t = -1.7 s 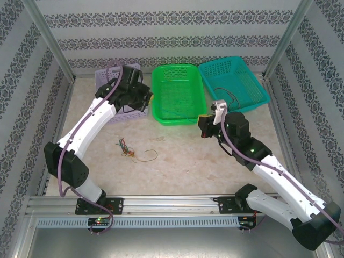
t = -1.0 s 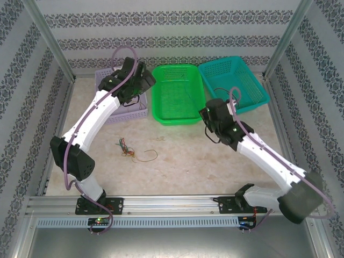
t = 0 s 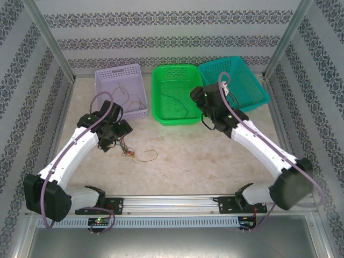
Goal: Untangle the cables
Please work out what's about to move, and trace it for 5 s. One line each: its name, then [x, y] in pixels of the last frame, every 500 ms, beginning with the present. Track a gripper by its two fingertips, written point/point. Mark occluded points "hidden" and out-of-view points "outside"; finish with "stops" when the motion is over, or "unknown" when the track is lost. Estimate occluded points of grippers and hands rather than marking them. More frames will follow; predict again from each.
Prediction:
green cable: [123, 146] [126, 147] [130, 147] [140, 143] [147, 141] [152, 141] [161, 145] [165, 148] [164, 155] [163, 147] [142, 149]
yellow cable: [137, 154] [141, 151] [144, 148] [149, 145] [153, 142] [156, 141] [164, 144] [167, 145] [166, 149] [164, 141] [146, 145]
red cable: [126, 148] [131, 149] [136, 148] [144, 144] [150, 141] [155, 141] [163, 147] [164, 150] [164, 157] [161, 150] [140, 153]
robot's left gripper: [111, 144]/[127, 132] [123, 154]/[128, 150] [133, 144]/[133, 144] [142, 139]/[143, 139] [146, 138]/[146, 138] [146, 135]/[146, 135] [132, 137]/[135, 133] [143, 147]/[151, 136] [161, 156]/[165, 150] [157, 145]/[157, 145] [136, 147]/[136, 147]
robot's right gripper: [195, 92]/[202, 100] [173, 142]/[181, 141] [162, 149]/[171, 148] [152, 138]/[157, 139] [151, 140]/[154, 141] [156, 136]/[157, 136] [167, 138]/[168, 138] [166, 141]/[166, 141] [169, 146]/[169, 146] [186, 139]/[186, 139] [197, 132]/[198, 132]

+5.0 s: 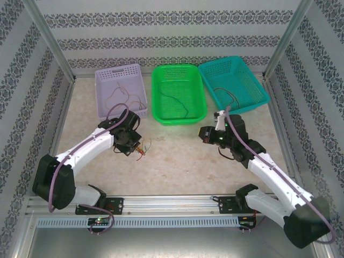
green cable: [142, 149] [145, 145] [147, 141] [149, 138] [148, 139] [146, 140] [144, 142] [145, 141] [140, 146] [143, 141] [149, 134]
yellow cable: [146, 145] [148, 141] [151, 137] [155, 134] [164, 135] [174, 137] [187, 136] [188, 135] [206, 135] [211, 136] [211, 137]
red cable: [140, 153] [144, 149] [147, 145] [151, 141] [157, 141] [164, 141] [175, 137] [183, 136] [215, 137] hidden hidden
robot's left gripper: [136, 147]/[136, 147] [140, 145]/[141, 145] [141, 144]/[141, 144] [143, 138]/[144, 138] [132, 143]/[132, 143] [124, 148]/[124, 148] [115, 148]/[115, 147] [113, 144]/[113, 144] [107, 145]/[107, 145] [111, 142]/[111, 142] [118, 126]/[118, 126]
robot's right gripper: [198, 131]/[198, 131] [154, 145]/[161, 145] [153, 143]/[154, 143] [167, 137]/[167, 137] [176, 136]/[176, 136] [204, 127]/[204, 127] [223, 125]/[224, 125] [233, 127]/[233, 127] [242, 128]/[242, 128] [227, 135]/[227, 135] [205, 142]/[215, 145]

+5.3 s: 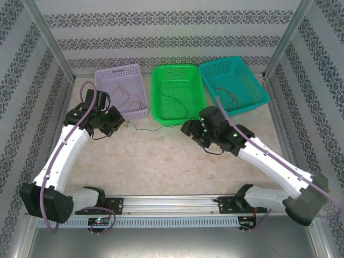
green cable: [153, 129] [153, 125] [178, 100] [184, 98] [184, 93] [183, 87] [182, 87] [180, 95] [178, 103] [184, 104] [185, 104]
robot's left gripper: [123, 123]/[123, 123] [132, 119]/[132, 119] [154, 125]/[154, 125] [180, 137]/[180, 137] [176, 133]/[186, 137] [128, 117]/[144, 115] [118, 134]/[132, 129] [122, 136]/[136, 131] [122, 135]/[136, 130] [129, 135]/[143, 131] [151, 140]/[162, 137]
robot's right gripper: [184, 130]/[192, 137] [165, 119]/[168, 123] [185, 88]/[186, 89] [184, 83]/[184, 83] [188, 73]/[189, 73] [193, 57]/[193, 57] [179, 79]/[180, 79] [179, 91]/[179, 91] [180, 96]/[184, 98] [188, 85]/[196, 87] [225, 136]/[234, 140]

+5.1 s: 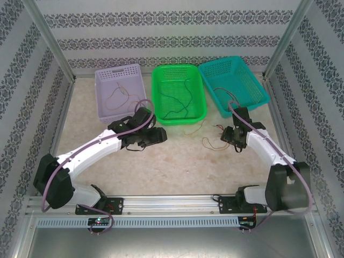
yellow cable: [211, 139] [210, 137] [209, 135] [206, 134] [197, 144] [185, 148] [182, 149] [181, 138] [167, 118] [151, 109] [151, 112]
red cable: [224, 133] [224, 133] [223, 132] [219, 132] [204, 142] [191, 144] [188, 144] [192, 141] [204, 140] [218, 144] [220, 145]
robot's left gripper: [153, 141]/[164, 138] [158, 138]/[169, 136] [157, 137]/[168, 134] [158, 137]/[169, 134] [158, 137]/[169, 134] [170, 141]/[180, 133] [176, 135]/[180, 132] [172, 127]/[172, 127] [140, 100]/[140, 100] [97, 75]/[97, 75] [113, 69]/[113, 69]
robot's right gripper: [225, 138]/[235, 142] [221, 132]/[229, 134] [221, 129]/[225, 129] [220, 130]/[220, 130] [207, 138]/[207, 138] [191, 144]/[191, 144] [188, 144]/[189, 144] [193, 140]/[194, 140] [201, 139]/[201, 139] [217, 141]/[218, 141] [220, 140]/[222, 140]

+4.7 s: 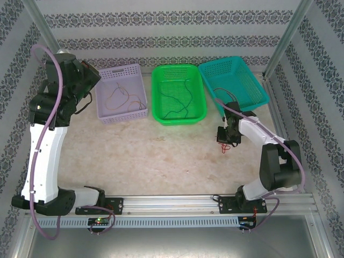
yellow cable: [146, 106] [154, 116] [156, 120] [142, 101] [127, 78] [121, 75] [123, 86] [125, 94] stops
red cable: [225, 146] [218, 145] [213, 144] [213, 144] [213, 144] [213, 144] [213, 144] [213, 144] [213, 144] [213, 144] [210, 138]
robot's left gripper: [92, 71]/[92, 71] [123, 69]/[123, 69] [137, 85]/[137, 85] [131, 58]/[131, 58] [105, 10]/[105, 10] [104, 22]/[104, 22] [119, 61]/[120, 61] [112, 73]/[124, 68] [135, 83]/[146, 78] [150, 101]/[160, 97] [172, 114]/[182, 111]
robot's right gripper: [223, 142]/[223, 142] [211, 137]/[219, 137] [195, 119]/[204, 119] [191, 113]/[198, 113] [190, 114]/[198, 114] [191, 118]/[198, 119] [191, 120]/[199, 120] [214, 130]/[221, 133] [217, 140]/[223, 144] [217, 142]/[218, 142] [214, 133]/[215, 133]

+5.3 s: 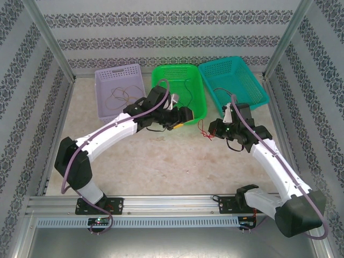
red cable: [206, 132] [195, 135] [192, 132] [191, 133] [190, 130] [191, 133] [190, 129] [189, 124] [190, 122] [191, 119] [191, 118]
robot's left gripper: [183, 124]/[193, 119] [184, 133]/[193, 123] [183, 133]/[192, 121] [186, 129]/[189, 125] [184, 123]/[185, 123] [187, 123]/[188, 123] [183, 125]/[183, 125] [179, 119]/[179, 119] [180, 117]/[180, 117] [181, 117]/[181, 117] [179, 105]/[180, 105]
robot's right gripper: [209, 128]/[210, 128] [200, 132]/[201, 132] [198, 128]/[198, 128] [195, 129]/[195, 129] [196, 130]/[196, 130] [198, 130]/[198, 130] [197, 130]/[198, 130] [204, 130]/[209, 134] [199, 124]/[202, 128] [200, 121]/[200, 121] [197, 126]/[197, 127]

